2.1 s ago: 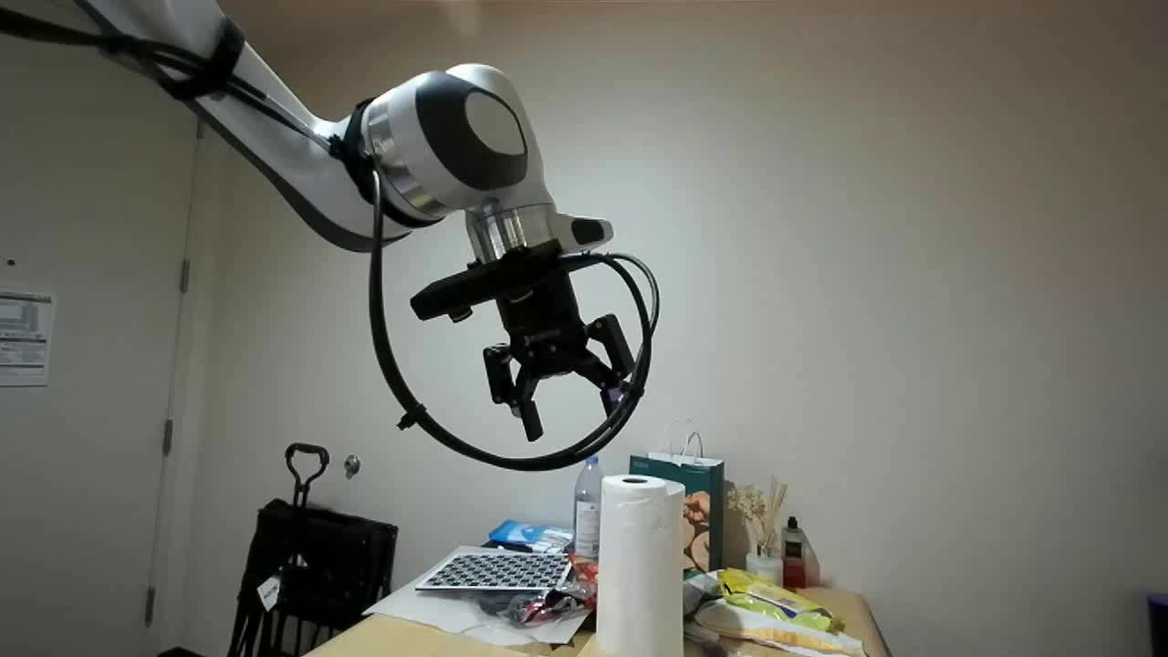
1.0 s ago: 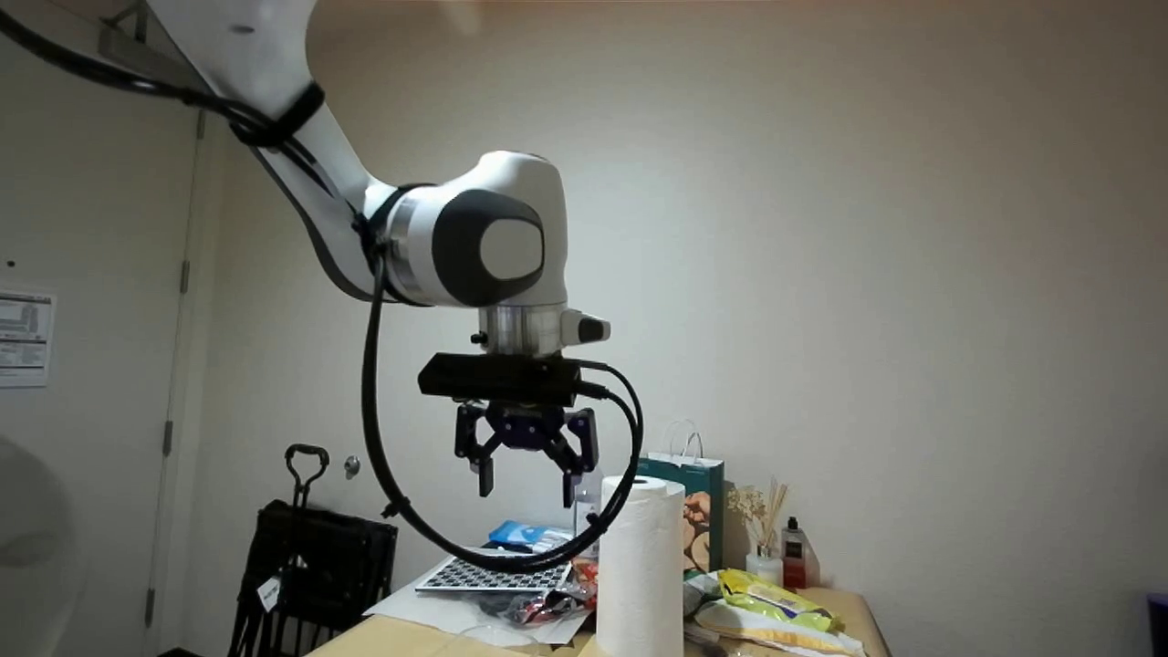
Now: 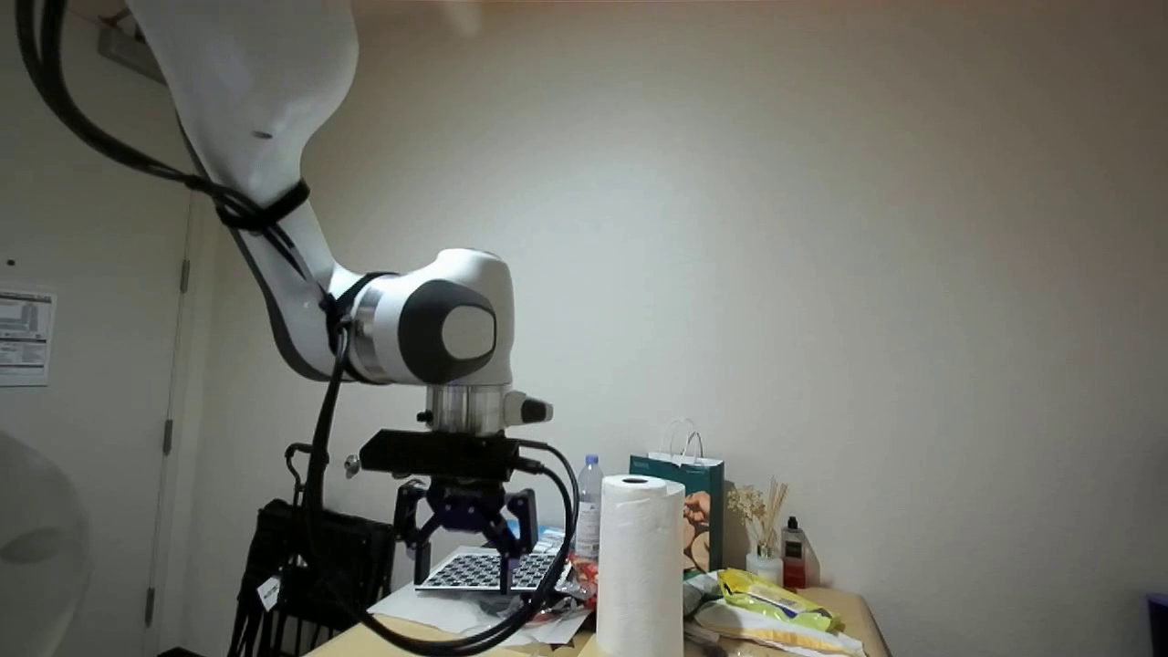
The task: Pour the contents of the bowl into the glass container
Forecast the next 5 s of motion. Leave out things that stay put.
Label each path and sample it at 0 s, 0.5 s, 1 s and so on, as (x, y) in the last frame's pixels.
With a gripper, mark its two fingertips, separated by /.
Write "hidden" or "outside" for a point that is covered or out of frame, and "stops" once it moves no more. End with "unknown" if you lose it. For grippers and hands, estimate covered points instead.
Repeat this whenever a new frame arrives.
gripper: (504, 588)/(428, 580) (491, 630)/(412, 628) outside outside outside outside outside outside outside outside (569, 637)/(563, 635)

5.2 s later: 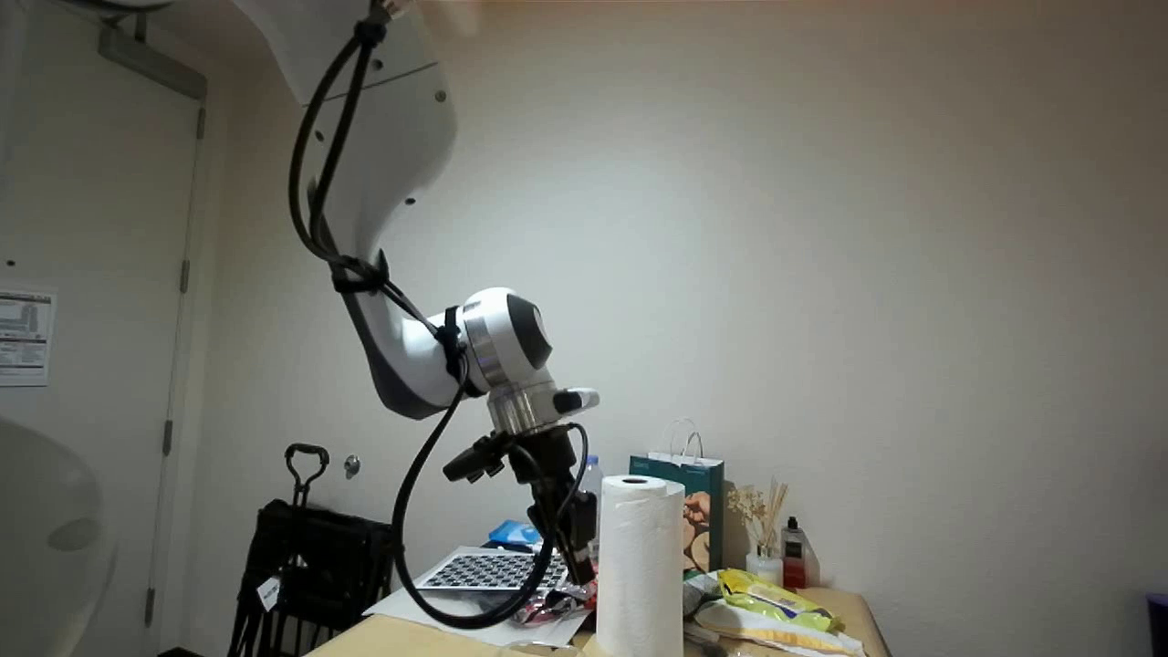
gripper: (588, 581)/(583, 581) (589, 541)/(576, 542) (557, 596)/(525, 590) outside outside/(507, 646) outside/(513, 646) outside outside outside/(491, 651) outside/(479, 655) outside

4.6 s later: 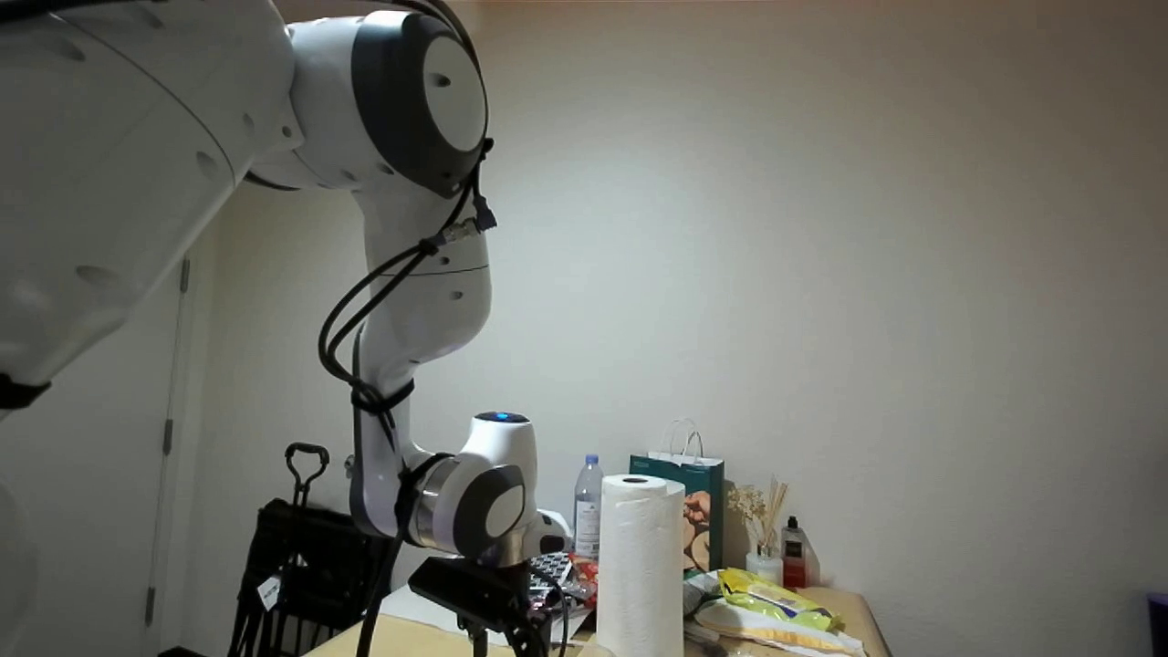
clear plastic bowl: hidden hidden (568, 655) (549, 611) (551, 606) (575, 603) (621, 599) (611, 592) (614, 593) stops
small red and white pieces: hidden hidden hidden (540, 626) (546, 629) (575, 633) (627, 631) (610, 618) (611, 617) (614, 630) (617, 626)
gripper: outside outside outside (528, 588)/(525, 586) (527, 565)/(524, 563) (537, 564)/(534, 561) (605, 580)/(601, 577) (589, 556)/(585, 554) (596, 544)/(593, 541) (592, 551)/(590, 548) (596, 567)/(594, 563)

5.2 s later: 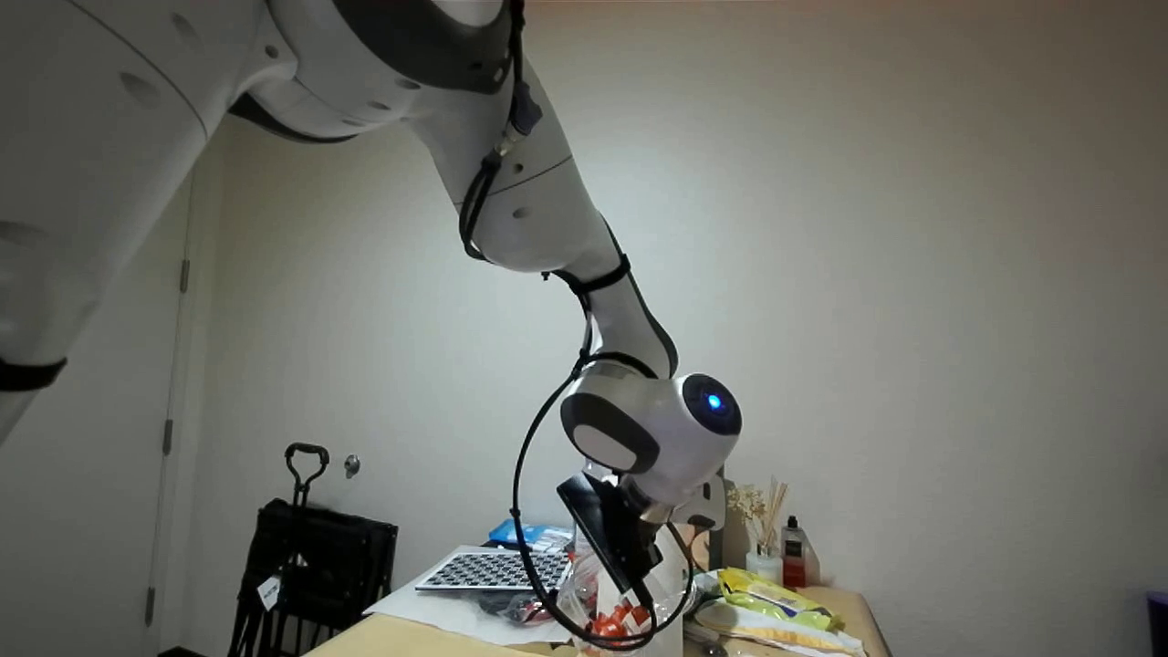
clear plastic bowl: (624, 591) (655, 513) (664, 495) (668, 474) (671, 450) (656, 488) (642, 501) (630, 497) (619, 493) (617, 476) (621, 471)
small red and white pieces: (619, 620) (653, 542) (661, 525) (670, 510) (679, 493) (649, 531) (629, 537) (616, 525) (604, 513) (597, 499) (599, 483)
gripper: (606, 554)/(603, 550) (639, 478)/(637, 475) (646, 458)/(644, 455) (657, 427)/(654, 425) (649, 423)/(646, 422) (627, 464)/(624, 462) (652, 430)/(650, 428) (634, 428)/(632, 426) (615, 447)/(614, 444) (609, 433)/(608, 429) (635, 414)/(635, 410)

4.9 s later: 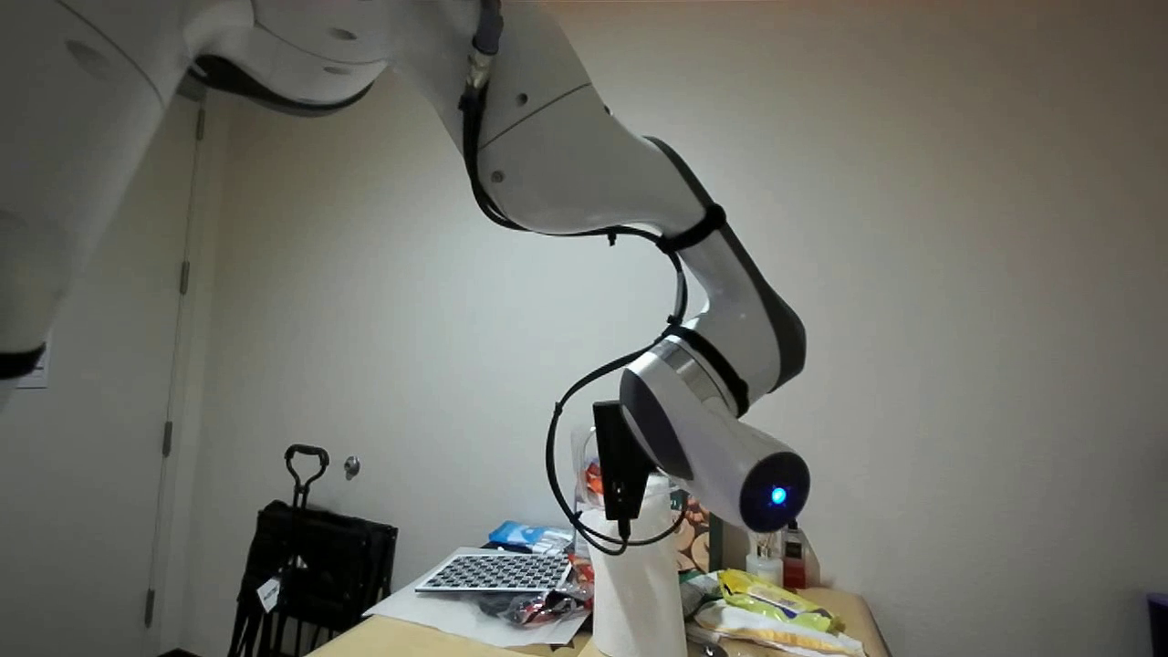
clear plastic bowl: (620, 469) (622, 486) (620, 498) (618, 503) (616, 505) (612, 507) (606, 510) (578, 542) (534, 594) (488, 634) (468, 651)
small red and white pieces: (599, 480) (602, 506) hidden hidden hidden hidden hidden hidden hidden hidden hidden
gripper: (631, 416)/(631, 412) (648, 429)/(648, 425) (652, 445)/(652, 441) (649, 445)/(649, 441) (644, 478)/(644, 474) (592, 452)/(590, 449) (599, 463)/(597, 459) (559, 515)/(558, 511) (515, 575)/(514, 571) (482, 604)/(480, 600) outside

